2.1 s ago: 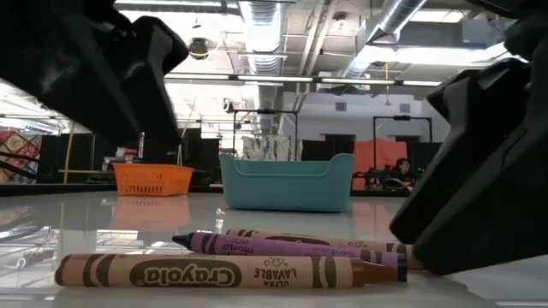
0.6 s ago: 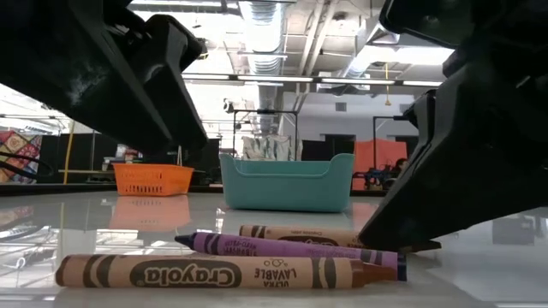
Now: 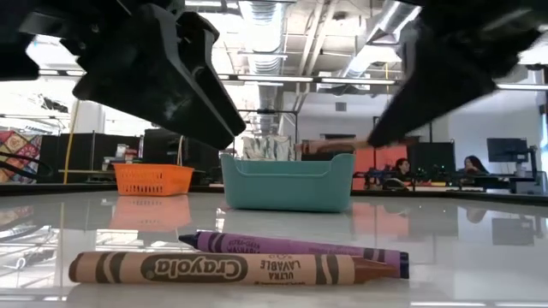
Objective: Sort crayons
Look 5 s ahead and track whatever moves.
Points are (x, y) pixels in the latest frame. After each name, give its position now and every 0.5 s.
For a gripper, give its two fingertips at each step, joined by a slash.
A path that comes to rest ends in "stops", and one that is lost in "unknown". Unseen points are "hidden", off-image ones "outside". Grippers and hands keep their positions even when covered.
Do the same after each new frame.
brown crayon: (357, 145) (331, 137) (306, 130) hidden hidden hidden hidden hidden hidden hidden hidden
purple crayon: (295, 252) (295, 252) (295, 252) (295, 252) (295, 252) (295, 252) (295, 252) (295, 252) (295, 253) (296, 253) (321, 234)
left gripper: (227, 145)/(241, 130) (245, 151)/(255, 141) (263, 156)/(268, 152) (258, 157)/(263, 154) (248, 160)/(253, 156) (237, 164)/(243, 159) (204, 167)/(227, 166) (196, 179)/(226, 177) (190, 205)/(235, 197) (216, 253)/(245, 234) (267, 229)/(278, 219)
right gripper: (376, 146)/(370, 140) (346, 138)/(341, 133) (316, 129)/(312, 126) (308, 151)/(304, 148) (309, 168)/(298, 165) (313, 162)/(290, 158) (311, 106)/(298, 102) (326, 52)/(320, 48) (360, 19)/(355, 16) outside outside

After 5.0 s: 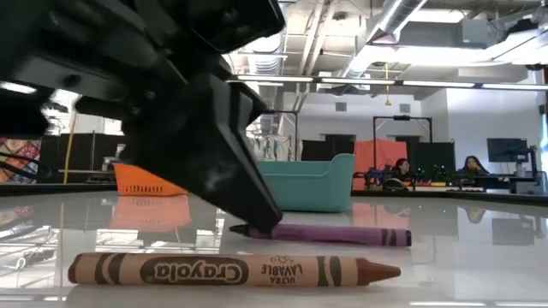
purple crayon: (321, 234) (320, 222) (314, 218) (311, 216) (314, 216) (337, 161) (302, 99) (246, 100) (190, 102) (171, 122) (161, 146)
left gripper: (267, 229)/(278, 219) (307, 88)/(312, 85) (309, 150)/(314, 145) (294, 198)/(301, 193) (299, 221)/(305, 216) (319, 164)/(325, 160) (291, 100)/(297, 98) (236, 101)/(242, 99) (181, 102)/(187, 100) (164, 122)/(169, 120) (155, 146)/(160, 145)
right gripper: outside (462, 23)/(457, 20) (462, 94)/(456, 88) (444, 108)/(438, 103) (442, 105)/(435, 100) (444, 105)/(438, 100) (471, 98)/(464, 92) (486, 91)/(479, 86) (500, 84)/(494, 80) (500, 80)/(493, 75) (497, 76)/(489, 69)

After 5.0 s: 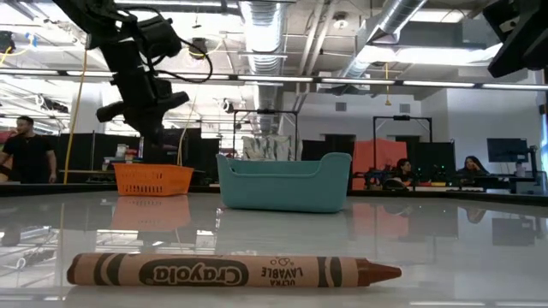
brown crayon: (231, 270) (231, 270) (231, 270) (228, 265) (213, 237) (199, 215) (194, 206) stops
left gripper: (155, 146)/(160, 145) (152, 165)/(166, 163) (163, 142)/(178, 138) (179, 108)/(181, 100) (154, 84)/(124, 80) (140, 68)/(89, 68) (138, 67)/(88, 67) (130, 66)/(82, 66) (125, 62)/(80, 62) (121, 60)/(85, 60) (109, 56)/(79, 57)
right gripper: (497, 76)/(489, 69) (506, 68)/(499, 62) (511, 48)/(503, 42) (425, 100)/(420, 83) (250, 230)/(294, 200) (148, 304)/(217, 264) (154, 259)/(214, 230) (156, 183)/(212, 175) (147, 184)/(200, 174) (134, 172)/(187, 163) (196, 179)/(195, 167)

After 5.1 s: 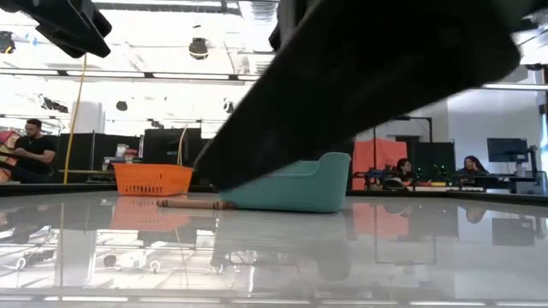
brown crayon: (197, 204) (197, 204) (197, 204) (197, 204) (191, 205) (153, 209) hidden hidden hidden hidden hidden
left gripper: (106, 55)/(77, 56) (134, 122)/(151, 125) (154, 176)/(170, 175) (162, 203)/(177, 198) (160, 209)/(171, 204) (111, 212)/(123, 206) outside outside outside outside outside
right gripper: (212, 181)/(198, 169) (272, 15)/(361, 31) (401, 17)/(394, 9) (426, 15)/(417, 9) (430, 16)/(421, 10) (408, 92)/(400, 84) outside outside outside outside outside

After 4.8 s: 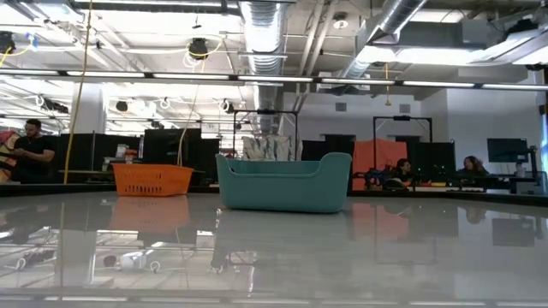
brown crayon: hidden hidden (248, 80) (265, 116) (279, 147) (279, 155) (279, 160) hidden hidden hidden hidden
left gripper: outside outside (142, 129)/(165, 125) (139, 161)/(164, 158) (159, 157)/(175, 148) (156, 155)/(170, 148) (153, 154)/(168, 148) (157, 121)/(163, 117) (156, 85)/(144, 86) (142, 98)/(114, 105) (130, 108)/(90, 121)
right gripper: outside outside (241, 80)/(240, 74) (261, 114)/(259, 110) (277, 144)/(273, 140) (277, 152)/(273, 149) (279, 158)/(272, 153) (292, 109)/(284, 101) (329, 52)/(331, 49) (382, 71)/(404, 85) (426, 82)/(463, 111)

